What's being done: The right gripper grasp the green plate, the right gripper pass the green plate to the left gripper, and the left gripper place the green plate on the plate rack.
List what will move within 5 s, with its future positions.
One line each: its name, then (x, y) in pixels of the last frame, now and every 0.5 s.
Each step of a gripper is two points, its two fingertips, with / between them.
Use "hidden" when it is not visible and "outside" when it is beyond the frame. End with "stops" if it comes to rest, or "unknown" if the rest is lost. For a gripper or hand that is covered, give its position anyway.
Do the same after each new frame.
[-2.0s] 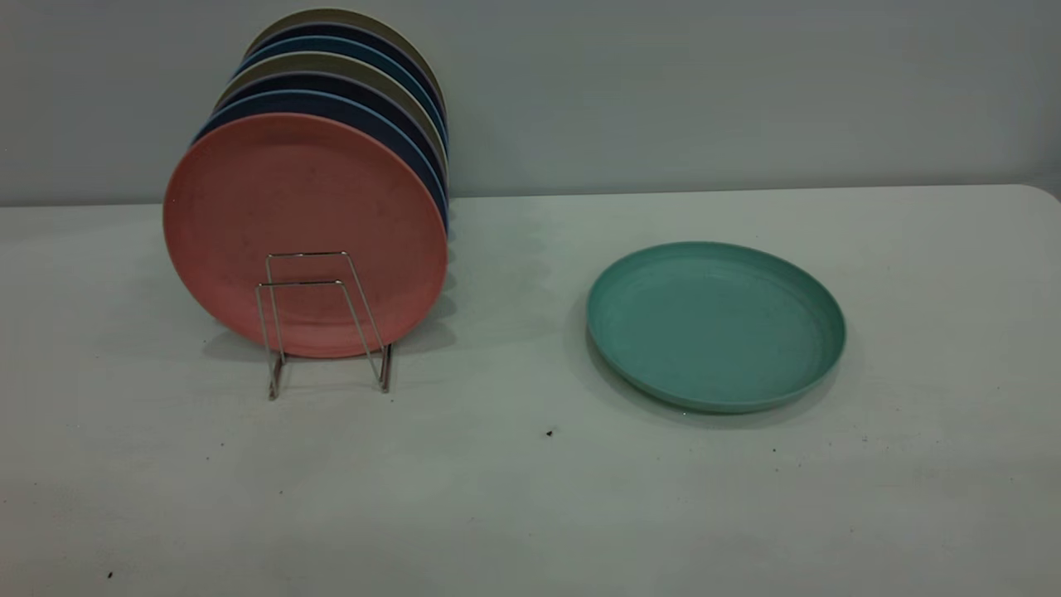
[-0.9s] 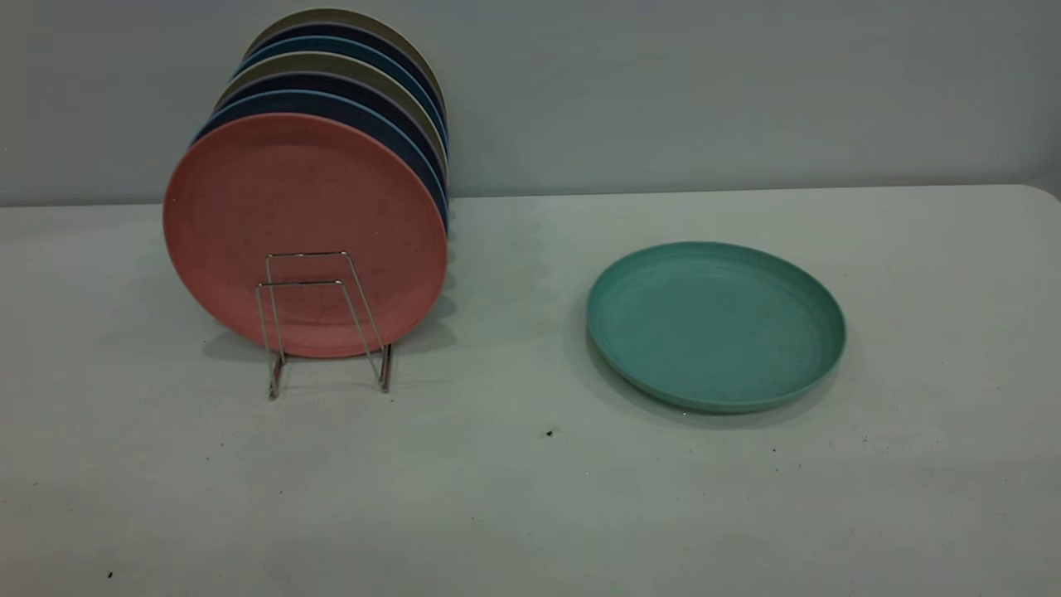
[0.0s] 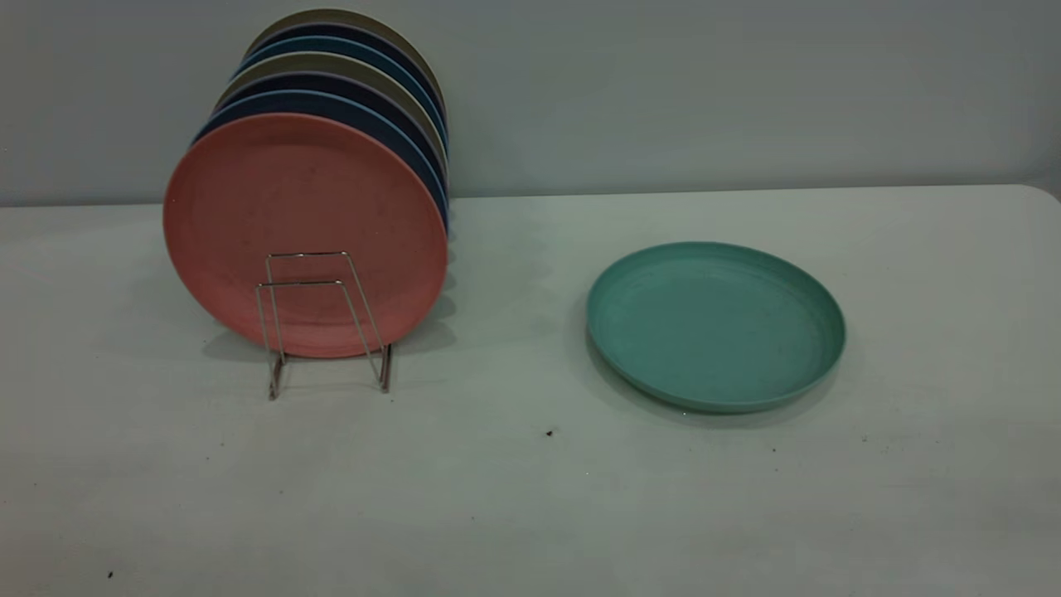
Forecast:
green plate: (716, 325) (716, 325) (716, 325) (716, 325) (716, 325) (716, 325) (716, 325) (715, 329) (712, 311) (646, 296) (540, 296)
robot's left gripper: outside outside outside outside outside outside outside outside (5, 223)/(65, 186) (220, 262)/(263, 218) (289, 283)/(328, 239)
robot's right gripper: outside outside (855, 195)/(904, 213) (855, 259)/(892, 285) (846, 323)/(883, 349) (814, 328)/(850, 354) (802, 321)/(835, 343) (817, 332)/(821, 334) (825, 314)/(827, 315) (792, 275)/(793, 275) (685, 268)/(686, 269)

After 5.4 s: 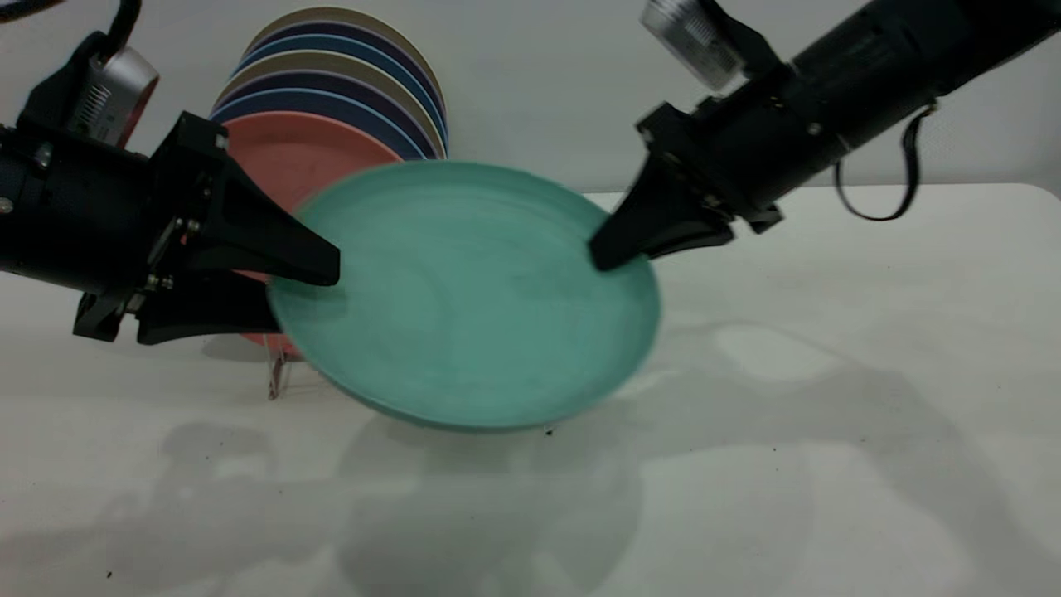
green plate: (464, 295) (405, 281) (339, 268) (214, 165) (221, 134) (251, 125) (257, 154) (266, 202) (278, 245) (294, 263) (300, 265)
robot's left gripper: (295, 313)/(334, 269) (313, 282)/(321, 272) (279, 227)/(288, 225) (166, 84)/(164, 95) outside (231, 23)/(232, 36) (237, 68)/(238, 79) (252, 120)/(252, 131) (256, 136)/(257, 150) (254, 133)/(252, 168) outside
robot's right gripper: (600, 254)/(601, 255) (553, 228)/(563, 234) (628, 227)/(673, 252) (801, 218)/(836, 244) (824, 217)/(859, 243) (823, 217)/(858, 244) (824, 217)/(858, 244) (824, 217)/(859, 244) (824, 217)/(860, 243) (824, 217)/(860, 243) (832, 225)/(870, 250)

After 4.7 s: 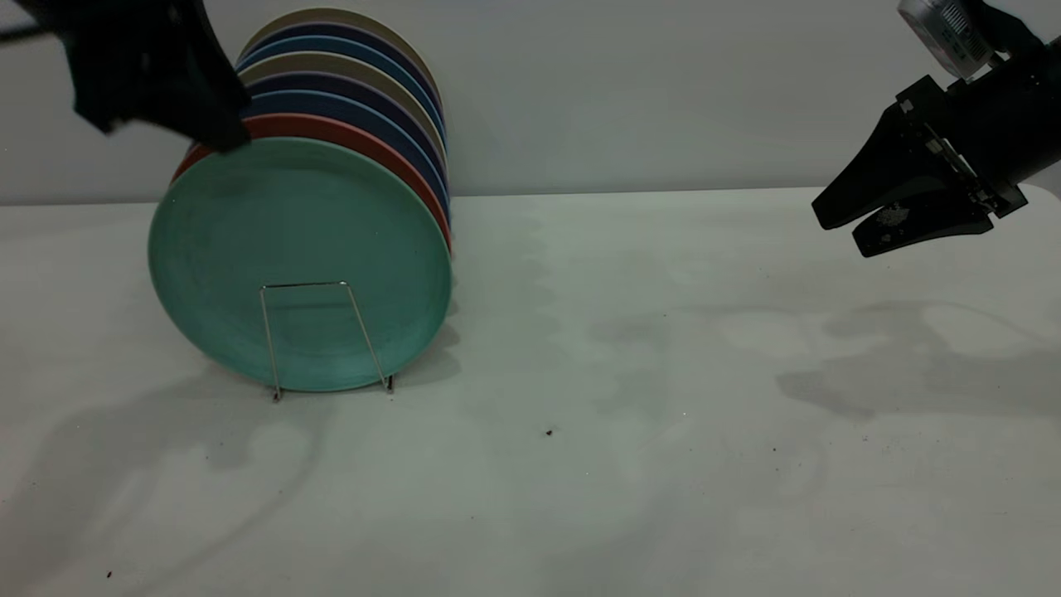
robot's left gripper: (242, 94)/(240, 131) outside outside outside outside outside outside outside outside outside outside
robot's right gripper: (824, 217)/(860, 243) (862, 236)/(909, 251) outside outside outside outside outside outside outside outside outside

